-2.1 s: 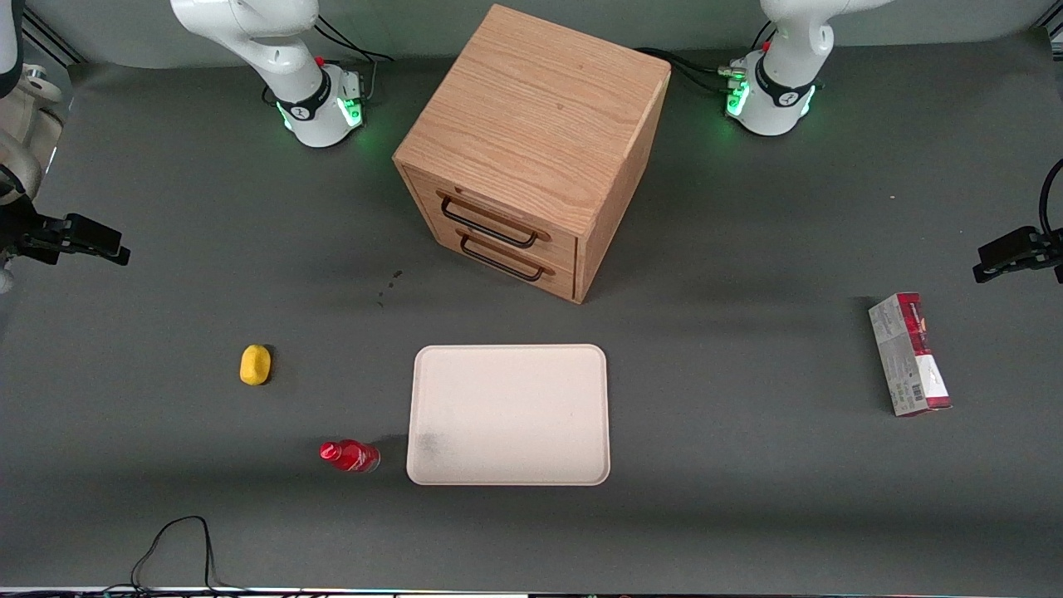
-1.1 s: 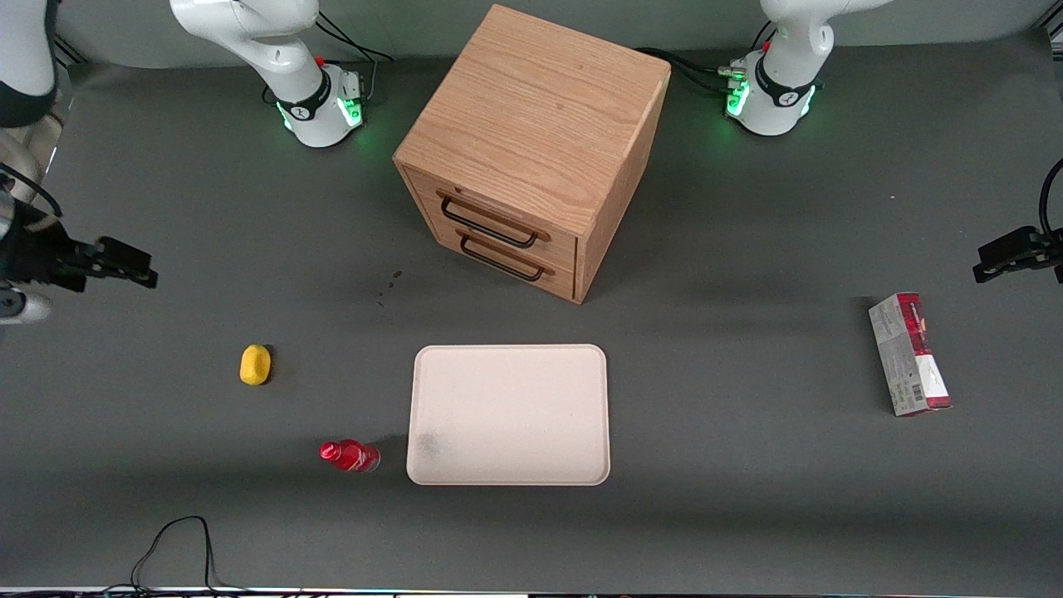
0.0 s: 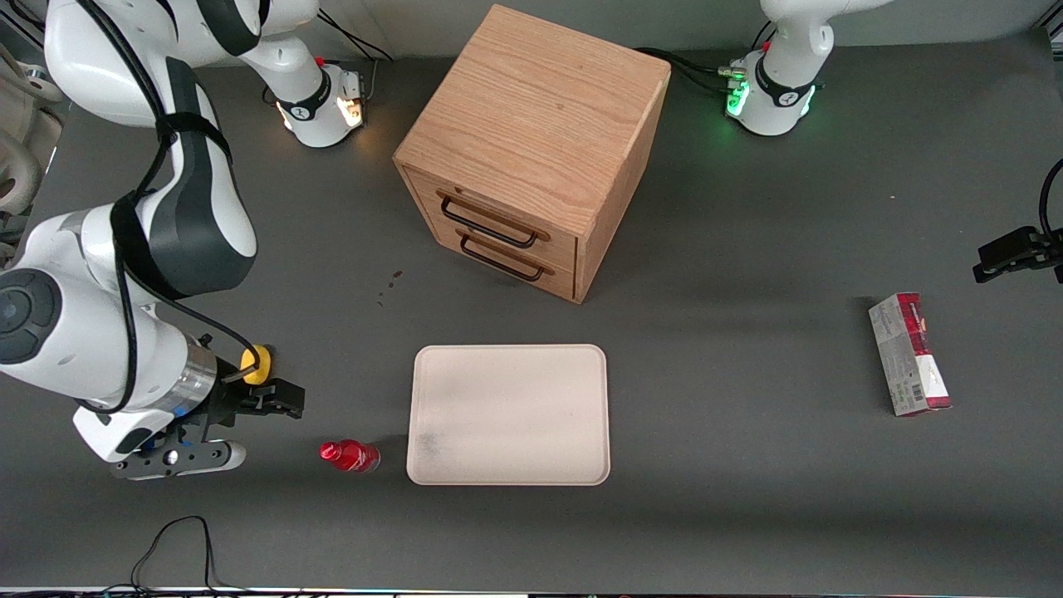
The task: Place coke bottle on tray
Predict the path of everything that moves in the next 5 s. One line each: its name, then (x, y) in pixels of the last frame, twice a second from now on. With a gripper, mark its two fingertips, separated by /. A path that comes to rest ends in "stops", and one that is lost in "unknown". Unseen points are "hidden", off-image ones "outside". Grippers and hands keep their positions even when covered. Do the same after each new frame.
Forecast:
red coke bottle: (350, 455) (350, 455) (350, 455) (350, 455) (351, 455) (352, 455) (352, 455) (342, 443) (302, 402) (261, 340) (328, 347)
gripper: (236, 419)/(298, 412) (265, 428)/(322, 420) (290, 448)/(344, 441) (306, 455)/(357, 448) (308, 454)/(359, 448) (320, 456)/(351, 452) (327, 456)/(344, 454) (321, 446)/(338, 444) (267, 406)/(288, 403) (201, 320)/(224, 317) (302, 314)/(325, 308)

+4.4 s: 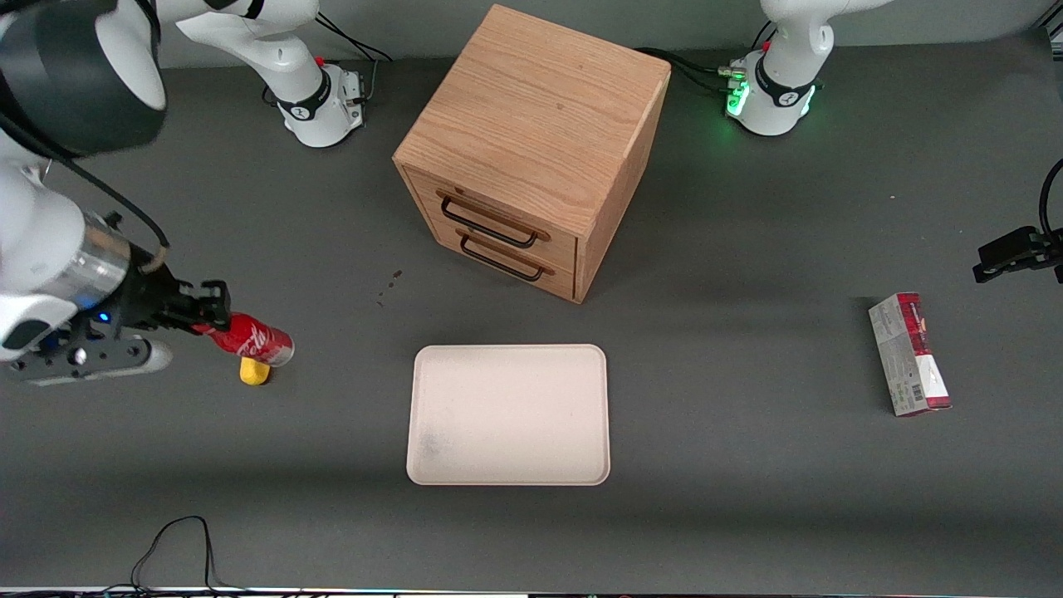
red coke bottle: (249, 339) (316, 345) (382, 352) (400, 383) (418, 415) (428, 435) stops
gripper: (206, 330)/(229, 327) (279, 315)/(303, 309) (351, 336)/(373, 330) (388, 417)/(407, 413) (403, 431)/(421, 427) (407, 431)/(424, 427) (399, 432)/(430, 426) (375, 422)/(429, 415) (315, 351)/(378, 346) (207, 304)/(274, 305) (93, 274)/(160, 276)

